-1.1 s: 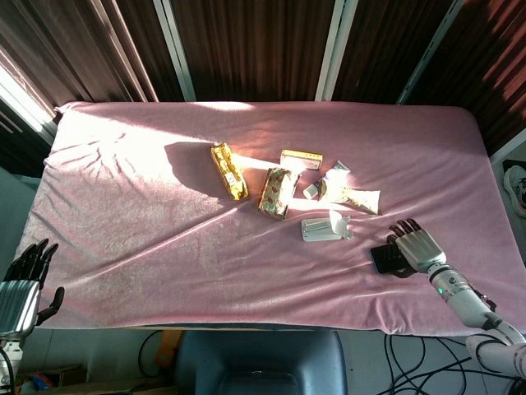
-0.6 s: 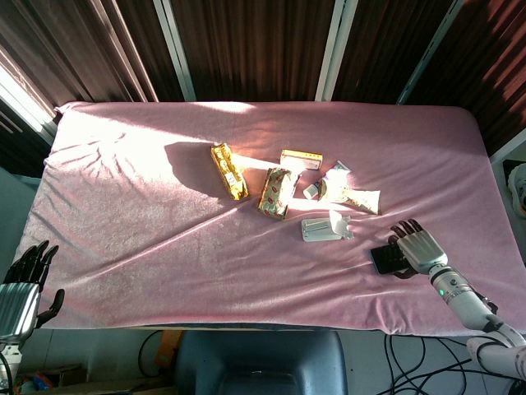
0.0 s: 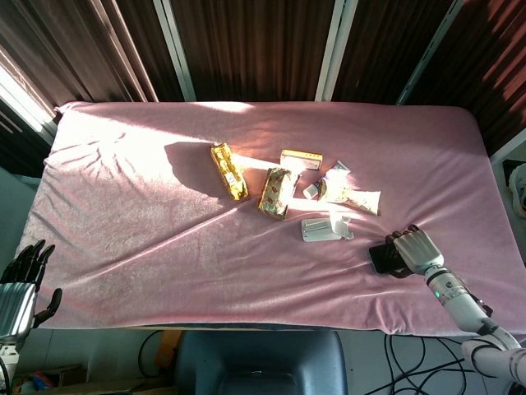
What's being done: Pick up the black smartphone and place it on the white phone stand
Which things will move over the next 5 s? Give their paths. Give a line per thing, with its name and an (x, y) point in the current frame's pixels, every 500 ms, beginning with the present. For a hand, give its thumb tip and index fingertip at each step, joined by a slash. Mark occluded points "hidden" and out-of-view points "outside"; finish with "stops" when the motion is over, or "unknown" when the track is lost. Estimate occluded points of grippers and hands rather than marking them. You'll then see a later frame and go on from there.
black smartphone: (397, 255) (406, 248) (402, 249) (399, 239) (386, 227) (369, 217) (358, 214) (347, 213) (344, 215) stops
right robot hand: (390, 272)/(387, 241) (395, 266)/(394, 235) (392, 267)/(390, 235) (390, 257)/(389, 224) (378, 243)/(380, 211) (366, 234)/(368, 200) (356, 229)/(359, 195) (347, 226)/(349, 194) (344, 226)/(344, 196) stops

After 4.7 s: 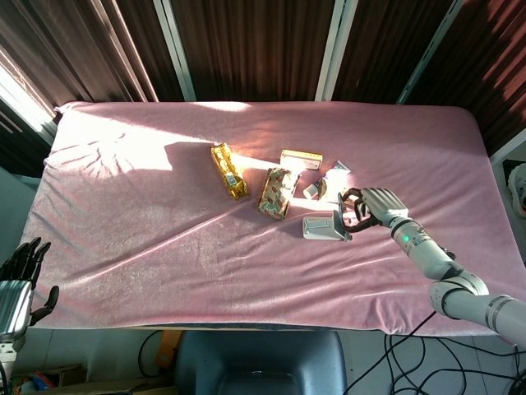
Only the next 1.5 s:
right robot hand: (344, 227)/(343, 197) (344, 229)/(343, 199) (343, 233)/(343, 189) (376, 248)/(379, 195)

